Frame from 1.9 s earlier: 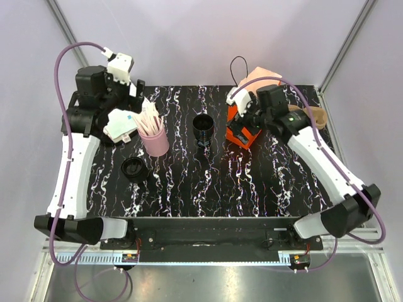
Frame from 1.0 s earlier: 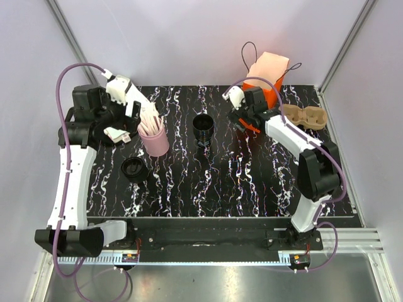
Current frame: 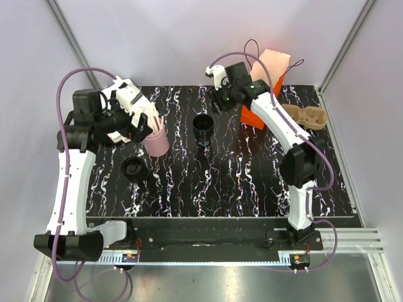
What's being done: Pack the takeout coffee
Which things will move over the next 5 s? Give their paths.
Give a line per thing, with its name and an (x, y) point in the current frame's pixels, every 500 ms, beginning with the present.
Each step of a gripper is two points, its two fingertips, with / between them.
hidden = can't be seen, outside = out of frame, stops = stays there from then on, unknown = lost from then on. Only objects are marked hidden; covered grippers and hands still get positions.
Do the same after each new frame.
stack of black cups: (203, 130) (203, 130) (203, 130) (203, 130) (203, 130) (203, 131) (202, 131) (200, 130) (196, 131) (191, 133) (189, 133)
dark translucent coffee cup: (203, 127) (203, 127) (203, 127) (203, 127) (203, 127) (203, 129) (202, 128) (199, 127) (196, 128) (191, 129) (188, 130)
robot's left gripper: (134, 114)/(152, 129) (138, 118)/(155, 133) (139, 119)/(156, 134) stops
robot's right gripper: (213, 112)/(220, 107) (212, 120)/(216, 118) (211, 122)/(214, 120) (211, 120)/(214, 119) (212, 119)/(212, 118) (211, 118)/(211, 118) (210, 117)/(210, 117) (207, 115)/(207, 115) (203, 117)/(203, 117) (198, 119)/(198, 119) (196, 119)/(196, 119)

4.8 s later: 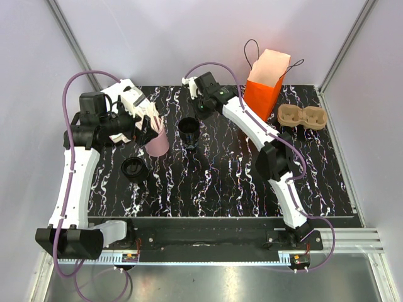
dark translucent coffee cup: (189, 130) (188, 130) (188, 128) (187, 122) (192, 112) (201, 104) (212, 126) (216, 146) (216, 156) (218, 157) (220, 157)
robot's right gripper: (197, 119)/(197, 119) (196, 119)/(196, 119) (195, 117)/(195, 117) (195, 111)/(195, 111) (195, 101)/(195, 101) (201, 92)/(201, 92) (213, 113)/(213, 113) (218, 133)/(218, 133) (219, 146)/(219, 146) (221, 146)/(221, 146) (225, 148)/(225, 148)

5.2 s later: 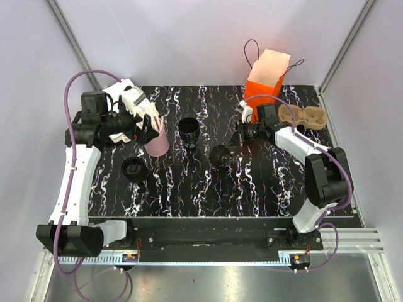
black cup lid: (133, 167) (133, 167) (133, 167) (133, 167) (133, 167) (133, 167) (133, 167) (133, 167) (133, 167) (135, 165) (140, 157)
robot's left gripper: (143, 120)/(159, 133) (143, 120)/(159, 133) (143, 120)/(159, 133) (143, 120)/(158, 133) (132, 131)/(148, 148) (131, 159)/(142, 178) (131, 166)/(138, 181) (133, 166)/(137, 175) (133, 167)/(137, 176) (134, 171)/(136, 175) (134, 171)/(136, 173)
robot's right gripper: (227, 146)/(227, 146) (229, 147)/(229, 147) (230, 150)/(231, 150) (227, 149)/(236, 147) (231, 139)/(244, 131) (235, 142)/(248, 132) (236, 142)/(249, 132) stops

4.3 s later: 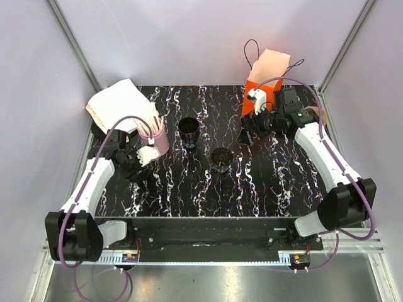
black cup lid: (133, 167) (138, 159) (143, 151) (157, 145) (201, 135) (220, 145) (221, 147) (221, 147) (219, 148) (217, 149) (217, 142)
robot's left gripper: (134, 169)/(136, 176) (135, 173)/(136, 176) (136, 164)/(136, 166) (160, 152)/(161, 154) (201, 139)/(201, 140) (216, 147)/(215, 148) (216, 147)/(216, 148) (216, 147)/(216, 148) (216, 143)/(215, 147) (208, 126)/(206, 141) (206, 130)/(204, 146)
robot's right gripper: (237, 141)/(251, 131) (238, 140)/(251, 130) (239, 140)/(252, 130) (240, 130)/(249, 111) (237, 142)/(238, 117) (227, 151)/(225, 126) (224, 151)/(222, 132) (222, 150)/(220, 137) (221, 151)/(220, 146) (220, 152)/(220, 148) (221, 139)/(222, 136)

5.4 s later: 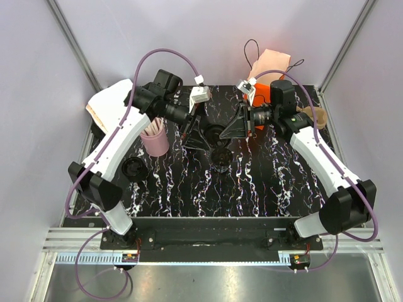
black cup lid: (216, 135) (218, 136) (219, 136) (221, 142) (223, 144) (222, 149) stops
robot's left gripper: (213, 132)/(211, 148) (216, 136)/(215, 144) (217, 138)/(217, 141) (219, 144)/(218, 146) (224, 145)/(224, 147) (227, 147)/(227, 148) (228, 145)/(228, 145) (228, 145)/(228, 145) (228, 145)/(228, 145) (229, 144)/(228, 144) (225, 141)/(225, 141)
robot's right gripper: (220, 136)/(220, 134) (220, 136)/(220, 135) (221, 137)/(221, 135) (232, 127)/(235, 116) (243, 142)/(245, 123) (235, 160)/(232, 145) (233, 164)/(230, 151) (231, 161)/(229, 149) (230, 157)/(229, 152) (228, 154)/(228, 154) (228, 156)/(228, 156)

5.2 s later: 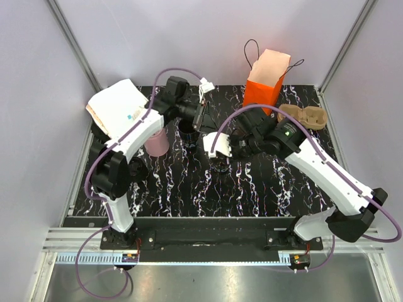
dark translucent coffee cup: (221, 160) (221, 160) (221, 160) (221, 160) (221, 160) (221, 160) (224, 158) (230, 155) (233, 152) stops
black cup lid: (222, 148) (236, 140) (263, 124) (276, 116) (276, 116) (276, 116) (275, 116) (274, 117) (271, 118) (267, 121) (259, 125)
robot's left gripper: (221, 134)/(223, 135) (195, 115)/(206, 128) (199, 137)/(209, 156) (214, 141)/(222, 159) (217, 145)/(223, 157) (219, 148)/(221, 153) (222, 148)/(222, 149) (230, 141)/(230, 141) (230, 139)/(234, 144) (217, 119)/(230, 130) (195, 110)/(210, 117)
robot's right gripper: (229, 157)/(229, 157) (241, 146)/(241, 146) (269, 124)/(269, 124) (274, 119)/(274, 119) (274, 121)/(274, 121) (273, 122)/(273, 122) (273, 122)/(273, 122) (273, 122)/(273, 122) (272, 122)/(272, 122) (264, 127)/(264, 127) (252, 136)/(252, 136)

